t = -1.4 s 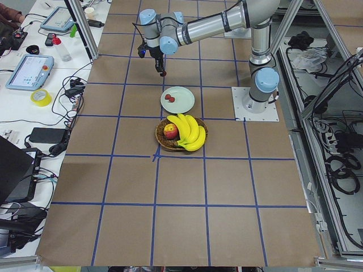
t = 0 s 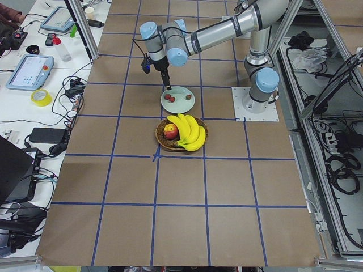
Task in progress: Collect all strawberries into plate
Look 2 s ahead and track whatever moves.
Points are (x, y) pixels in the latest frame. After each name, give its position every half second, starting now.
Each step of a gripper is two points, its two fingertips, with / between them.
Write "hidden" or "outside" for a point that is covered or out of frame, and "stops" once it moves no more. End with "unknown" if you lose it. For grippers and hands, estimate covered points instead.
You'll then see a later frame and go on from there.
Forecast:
robot's left gripper: (170, 90)/(169, 81) (164, 70)/(162, 60) (161, 57)/(159, 46) (162, 45)/(163, 33) (164, 45)/(165, 34)

